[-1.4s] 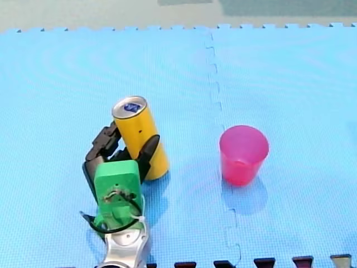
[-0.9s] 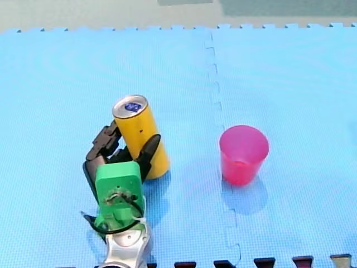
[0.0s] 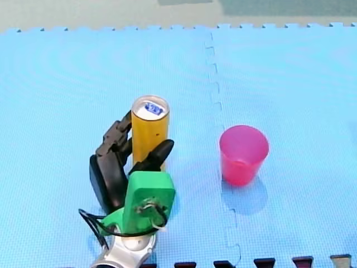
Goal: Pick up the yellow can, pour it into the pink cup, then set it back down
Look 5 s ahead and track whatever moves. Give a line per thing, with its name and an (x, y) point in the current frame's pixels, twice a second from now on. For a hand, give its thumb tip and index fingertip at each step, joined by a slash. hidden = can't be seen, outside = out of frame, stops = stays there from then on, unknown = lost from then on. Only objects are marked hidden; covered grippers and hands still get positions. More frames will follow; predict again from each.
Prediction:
yellow can: (150, 136) (139, 123) (140, 123) (144, 127) (149, 133) (151, 136) (152, 137) (151, 137) (150, 136) (152, 137) (156, 141)
black robot hand: (171, 141)/(144, 108) (159, 124)/(129, 101) (157, 123)/(128, 103) (161, 128)/(132, 107) (169, 135)/(140, 109) (172, 139)/(143, 111) (174, 141)/(146, 111) (172, 139)/(143, 112) (171, 138)/(141, 112) (172, 139)/(142, 113) (177, 145)/(150, 113)

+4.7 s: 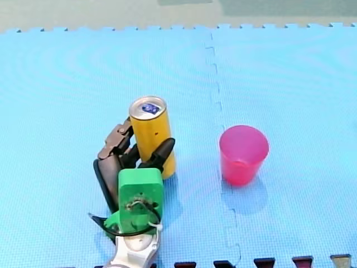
yellow can: (153, 138) (158, 142) (151, 146) stops
black robot hand: (173, 140)/(143, 113) (179, 147)/(153, 113) (183, 147)/(121, 104) (183, 148)/(115, 103) (186, 146)/(122, 97) (185, 151)/(125, 102) (183, 155)/(125, 105) (173, 157)/(112, 107) (156, 156)/(95, 104) (156, 171)/(100, 115) (160, 187)/(111, 127)

